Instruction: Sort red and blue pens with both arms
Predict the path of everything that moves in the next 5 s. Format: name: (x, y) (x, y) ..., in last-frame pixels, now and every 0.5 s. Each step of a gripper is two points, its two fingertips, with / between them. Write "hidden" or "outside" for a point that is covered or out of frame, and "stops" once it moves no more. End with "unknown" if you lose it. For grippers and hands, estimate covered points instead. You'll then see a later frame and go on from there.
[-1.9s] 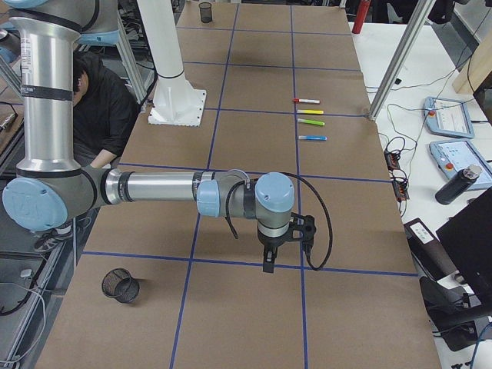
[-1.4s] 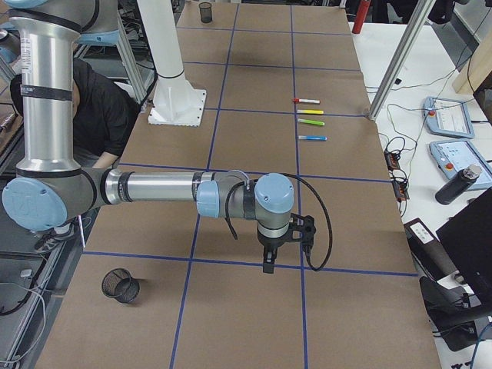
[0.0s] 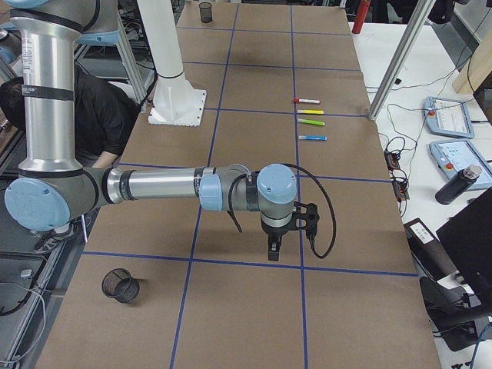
robot's left gripper: outside (302, 0)/(298, 7) (309, 23)/(306, 30) (312, 49)/(310, 56) (311, 75)/(310, 84) (303, 87)/(302, 96) (301, 93)/(300, 101) (300, 97)/(300, 104) (298, 100)/(298, 106) stops
robot's right gripper: (277, 227)/(275, 255) (291, 202)/(296, 227) (306, 182)/(314, 203) (308, 174)/(313, 195) (306, 158)/(310, 178) (311, 145)/(315, 164) (312, 140)/(315, 158) (312, 137)/(315, 154) stops

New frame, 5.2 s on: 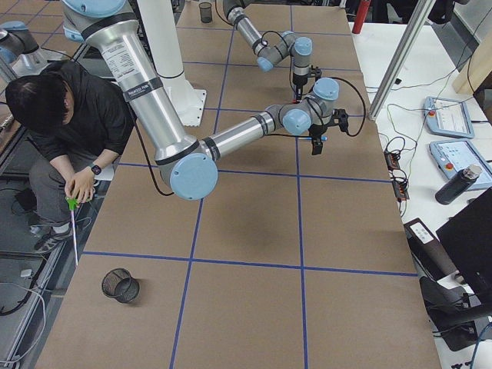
white pen with red cap: (307, 101) hidden hidden hidden hidden (320, 75) stops
robot's left gripper: (297, 103)/(297, 105) (304, 95)/(304, 97) (313, 86)/(313, 88) (316, 83)/(316, 85) (312, 81)/(312, 82) stops
robot's right gripper: (311, 137)/(314, 154) (312, 134)/(315, 152) (317, 122)/(317, 138) (314, 121)/(314, 135) (308, 127)/(308, 139) (304, 132)/(304, 142) (302, 136)/(303, 144) stops

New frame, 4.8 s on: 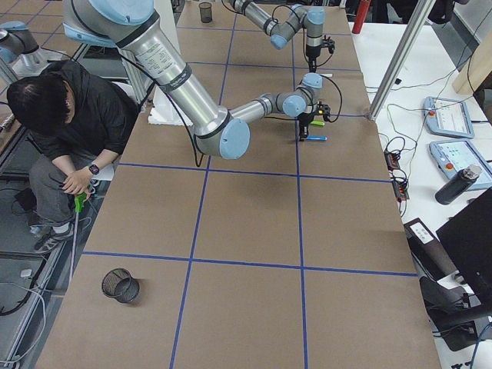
blue pen: (313, 138) (316, 134) (324, 144) (321, 166) (309, 198) (297, 230) (275, 250) (244, 259) (215, 268) (216, 268) (220, 263)
white pen with red cap: (319, 75) (320, 71) (322, 61) (319, 47) (313, 30) (307, 14) hidden hidden hidden hidden hidden
robot's left gripper: (310, 78)/(310, 80) (311, 77)/(311, 79) (313, 67)/(314, 68) (312, 46)/(312, 47) (312, 24)/(312, 25) (304, 10)/(304, 12) (289, 8)/(288, 10) (274, 6)/(273, 8) outside outside outside
robot's right gripper: (301, 137)/(302, 142) (303, 135)/(304, 138) (311, 138)/(312, 141) (314, 167)/(316, 170) (306, 206)/(308, 209) (291, 236)/(293, 240) (245, 256)/(247, 261) (207, 263)/(208, 268) (194, 264)/(194, 270) (194, 264)/(194, 270) (200, 257)/(200, 262)

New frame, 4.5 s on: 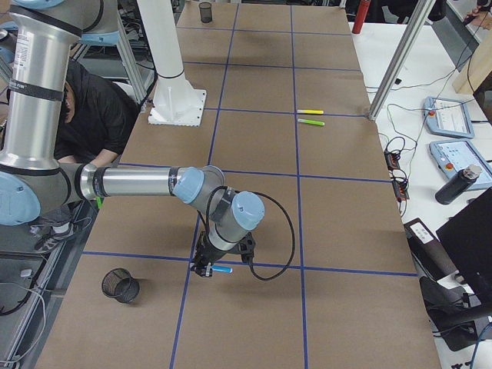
blue pen: (216, 268) (220, 262) (225, 256) (227, 253) (228, 252) (228, 251) (228, 251) (229, 251) (229, 250) (229, 250) (222, 250)
robot's right gripper: (194, 264)/(194, 269) (200, 256)/(200, 261) (204, 252)/(204, 257) (205, 250)/(205, 255) stops

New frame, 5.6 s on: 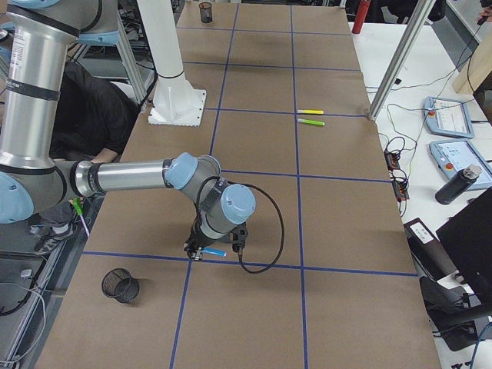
blue pen: (210, 251) hidden hidden hidden hidden hidden hidden hidden hidden hidden (121, 282)
robot's right gripper: (189, 244)/(188, 250) (158, 253)/(156, 258) (118, 248)/(115, 254) (97, 244)/(93, 249) (96, 245)/(91, 250) (93, 248)/(89, 252) (92, 252)/(87, 256) (94, 261)/(88, 266) (104, 256)/(84, 275) (125, 266)/(102, 291) (161, 286)/(139, 315)

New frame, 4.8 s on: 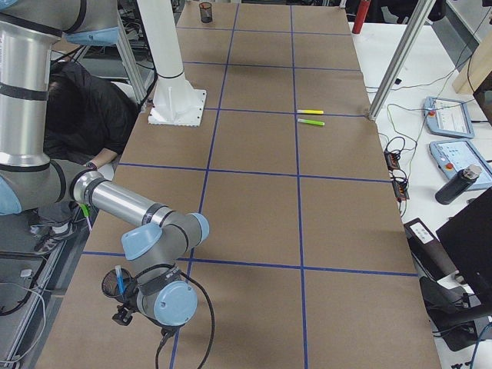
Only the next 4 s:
robot's right gripper: (144, 279)/(122, 307) (185, 293)/(165, 322) (223, 278)/(210, 310) (258, 255)/(248, 285) (280, 238)/(275, 266) (285, 231)/(281, 257) (286, 226)/(282, 252) (284, 223)/(279, 250) (284, 221)/(279, 247)

